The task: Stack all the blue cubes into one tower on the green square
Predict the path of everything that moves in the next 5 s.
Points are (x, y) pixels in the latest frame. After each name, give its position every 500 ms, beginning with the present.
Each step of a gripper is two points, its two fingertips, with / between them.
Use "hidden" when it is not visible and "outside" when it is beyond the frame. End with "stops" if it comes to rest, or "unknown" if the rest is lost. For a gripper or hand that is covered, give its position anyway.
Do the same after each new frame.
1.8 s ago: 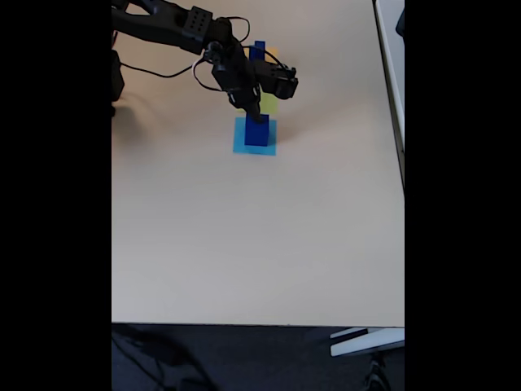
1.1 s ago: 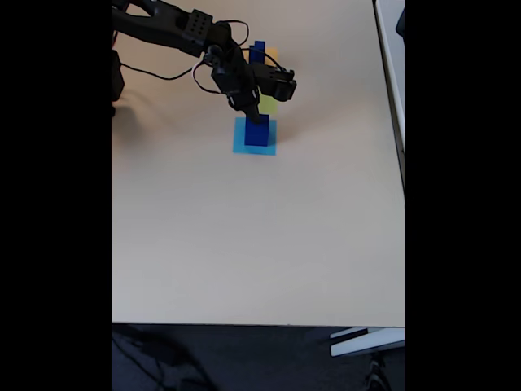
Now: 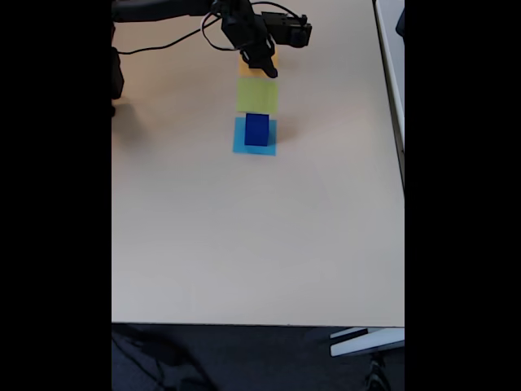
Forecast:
tiny blue cube: (274, 75) (269, 47) (267, 45) (264, 33) (262, 36) (262, 39) (260, 42) stops
gripper: (273, 82)/(273, 83) (274, 47)/(274, 48) (270, 44)/(270, 46) (267, 31)/(267, 33) (265, 35)/(266, 37) (266, 37)/(266, 39) (263, 41)/(263, 43) (262, 43)/(262, 44) (262, 43)/(262, 45) (263, 44)/(262, 49) (269, 36)/(269, 41)

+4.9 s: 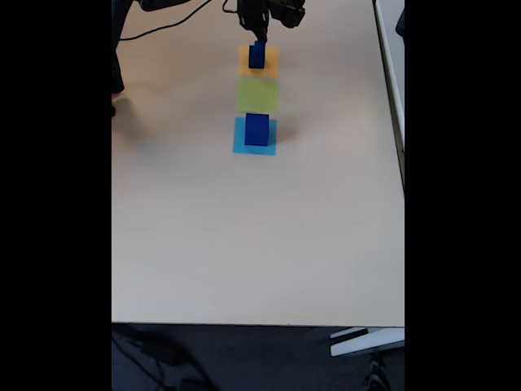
large blue cube: (257, 129) (257, 129) (257, 129) (257, 129) (257, 129) (257, 129) (257, 129) (257, 129) (257, 129) (256, 126) (258, 113)
gripper: (267, 37)/(267, 42) (286, 43)/(286, 43) (290, 94)/(292, 98) (300, 81)/(308, 97) (281, 92)/(287, 116) (276, 94)/(279, 121) (270, 98)/(272, 126) (263, 112)/(265, 139) (259, 117)/(261, 141) (259, 120)/(260, 135) (261, 104)/(263, 119)

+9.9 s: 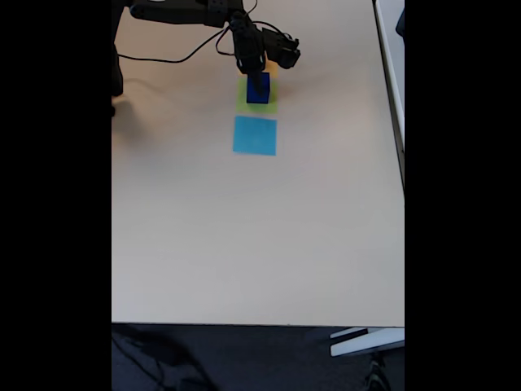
gripper: (262, 78)/(263, 94) (263, 77)/(264, 98) (280, 69)/(282, 92) (308, 15)/(310, 41) (294, 9)/(294, 34) (279, 19)/(279, 41) (274, 22)/(275, 42) (265, 34)/(266, 53) (267, 37)/(268, 54) stops

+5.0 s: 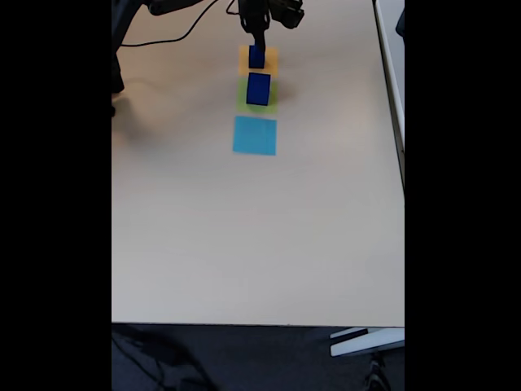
tiny blue cube: (260, 43) (260, 43) (260, 43) (260, 43) (260, 43) (260, 43) (260, 43) (262, 42) (275, 37) (279, 55) (274, 68)
gripper: (264, 40)/(265, 52) (265, 41)/(266, 52) (264, 42)/(265, 54) (264, 43)/(264, 54) (263, 44)/(263, 55) (262, 45)/(262, 52) (262, 46)/(262, 48) (262, 47)/(262, 49) (273, 37)/(274, 39) (285, 49)/(285, 51) (277, 64)/(278, 66)

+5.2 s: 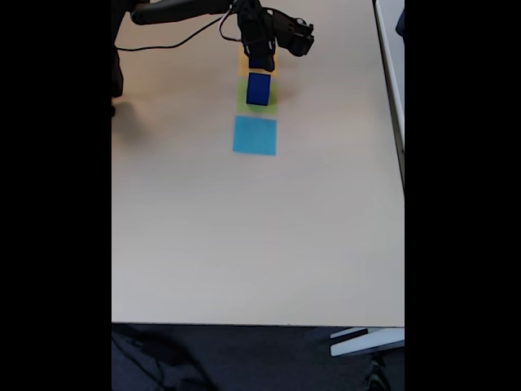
tiny blue cube: (270, 68) (267, 71) (263, 74) (261, 77) stops
gripper: (274, 66)/(274, 68) (262, 73)/(262, 75) (267, 76)/(267, 78) (263, 77)/(263, 79) (262, 78)/(262, 80) (262, 79)/(261, 84) (294, 40)/(294, 54) (300, 15)/(299, 40) (283, 19)/(285, 42) (275, 31)/(279, 54) (273, 36)/(276, 62)

